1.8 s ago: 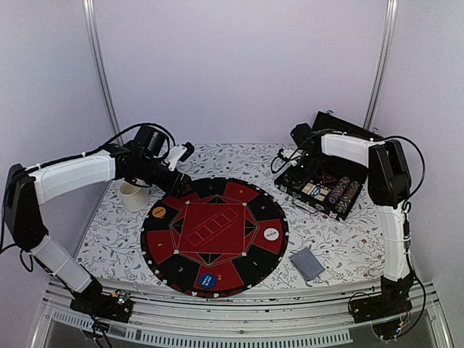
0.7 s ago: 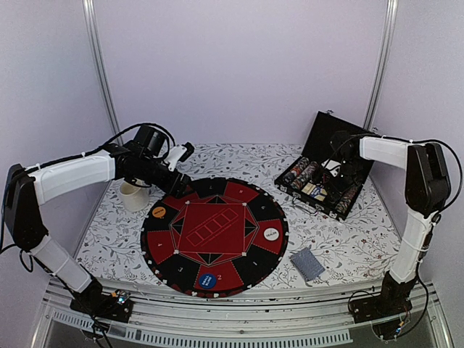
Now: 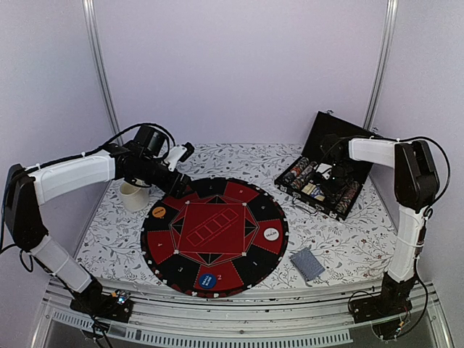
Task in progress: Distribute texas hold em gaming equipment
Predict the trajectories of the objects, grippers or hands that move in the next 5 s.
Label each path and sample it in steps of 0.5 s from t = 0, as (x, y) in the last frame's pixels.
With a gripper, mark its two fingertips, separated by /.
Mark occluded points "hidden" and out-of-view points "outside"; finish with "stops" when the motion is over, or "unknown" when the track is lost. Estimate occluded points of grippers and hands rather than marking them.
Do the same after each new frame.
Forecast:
stack of poker chips: hidden hidden hidden (333, 197) (328, 172) (270, 176) (235, 190) (231, 192) (235, 210) (231, 256) (226, 275)
left gripper: (178, 197)/(193, 190) (178, 197)/(193, 190) (178, 198)/(194, 191) (178, 198)/(194, 191) (178, 197)/(194, 189) (184, 215)/(208, 203) (204, 220)/(226, 207) (213, 215)/(235, 201) (205, 226)/(229, 211) (186, 229)/(210, 213) (178, 227)/(200, 210)
right gripper: (328, 199)/(336, 202) (326, 199)/(335, 203) (326, 199)/(335, 203) (328, 196)/(337, 200) (324, 171)/(333, 174) (268, 173)/(273, 179) (234, 185)/(237, 193) (229, 189)/(232, 196) (233, 207)/(238, 214) (228, 253)/(234, 258) (223, 273)/(231, 276)

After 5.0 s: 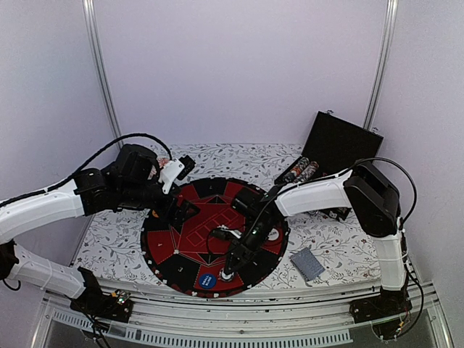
left gripper: (178, 227)/(200, 210) (178, 227)/(200, 210) (178, 227)/(200, 210) (178, 227)/(200, 210) (175, 225)/(198, 208) (173, 223)/(196, 206) stops
right gripper: (223, 273)/(231, 276) (222, 270)/(230, 273) (222, 264)/(232, 266) (217, 270)/(229, 273) (216, 273)/(229, 278) (217, 275)/(230, 279) (218, 276)/(231, 280) stops

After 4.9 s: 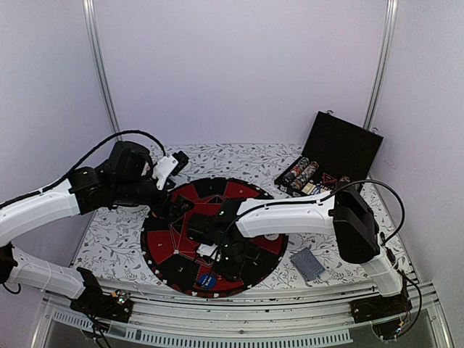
left gripper: (171, 221)/(194, 205) (168, 219)/(190, 203) (165, 217)/(188, 201) (162, 215)/(185, 199) (162, 215)/(185, 199) (162, 215)/(184, 199) (158, 219)/(181, 205) (157, 219)/(181, 204) (158, 215)/(182, 200) (160, 211)/(183, 196) (161, 207)/(184, 192)
right gripper: (220, 276)/(235, 280) (219, 275)/(232, 278) (218, 274)/(231, 278) (217, 273)/(233, 275) (217, 266)/(240, 259) (216, 262)/(248, 246) (216, 272)/(243, 263) (217, 274)/(240, 268) (244, 242)/(265, 239) (281, 201)/(300, 199) (310, 176)/(325, 177)

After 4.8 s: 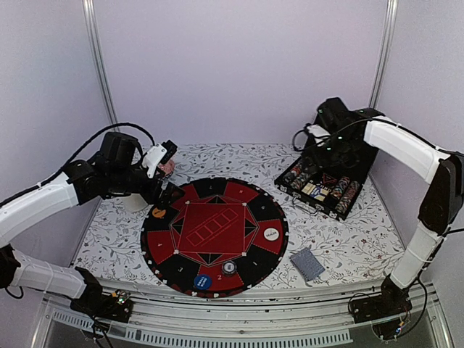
stack of poker chips: (336, 193) hidden hidden hidden hidden hidden hidden hidden hidden hidden (242, 183)
right gripper: (307, 173)/(323, 173) (317, 185)/(330, 186) (328, 197)/(337, 200) (328, 198)/(336, 201) (328, 198)/(336, 201) (328, 197)/(337, 200) (327, 197)/(336, 200) (330, 194)/(338, 198) (329, 196)/(337, 199) (331, 190)/(340, 193) (276, 176)/(283, 180)

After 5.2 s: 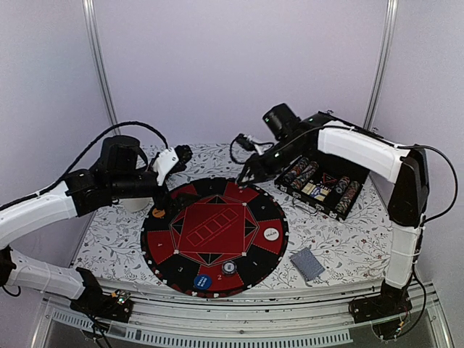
stack of poker chips: (242, 183) (217, 203) hidden hidden hidden hidden hidden hidden hidden hidden hidden
left gripper: (173, 213)/(201, 197) (193, 228)/(217, 216) (201, 222)/(222, 208) (202, 221)/(223, 207) (199, 226)/(219, 212) (199, 239)/(217, 227) (203, 241)/(218, 229) (204, 239)/(218, 229) (182, 227)/(192, 219) (169, 217)/(179, 211) (165, 214)/(176, 209)
right gripper: (239, 181)/(244, 186) (215, 199)/(218, 206) (214, 202)/(218, 208) (214, 202)/(218, 209) (208, 209)/(212, 215) (209, 223)/(213, 229) (213, 223)/(218, 229) (227, 210)/(237, 218) (240, 189)/(251, 195) (247, 188)/(258, 193) (251, 185)/(264, 190)

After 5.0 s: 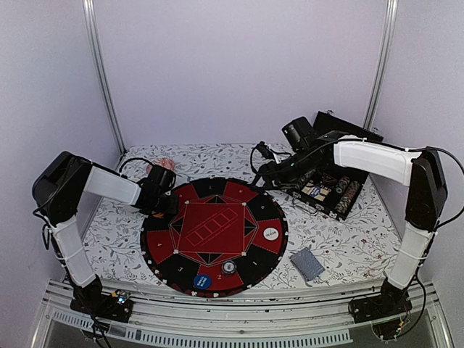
blue-backed card deck: (307, 264) (307, 264) (307, 264) (307, 264) (308, 264) (308, 264) (296, 252) (274, 230) (252, 209) (247, 208) (247, 208)
left gripper: (165, 214)/(176, 209) (163, 214)/(178, 208) (170, 191)/(180, 179) (174, 190)/(187, 176) (175, 193)/(189, 178) (177, 195)/(190, 179) (189, 195)/(200, 182) (209, 196)/(215, 186) (229, 197)/(230, 190) (237, 203)/(237, 191) (243, 206)/(244, 195)
right gripper: (252, 185)/(264, 189) (257, 187)/(270, 190) (294, 231)/(309, 228) (302, 272)/(321, 264) (301, 276)/(322, 266) (302, 279)/(323, 267) (293, 265)/(308, 256) (275, 243)/(285, 235) (256, 221)/(261, 214) (252, 220)/(257, 213) (252, 220)/(257, 212)

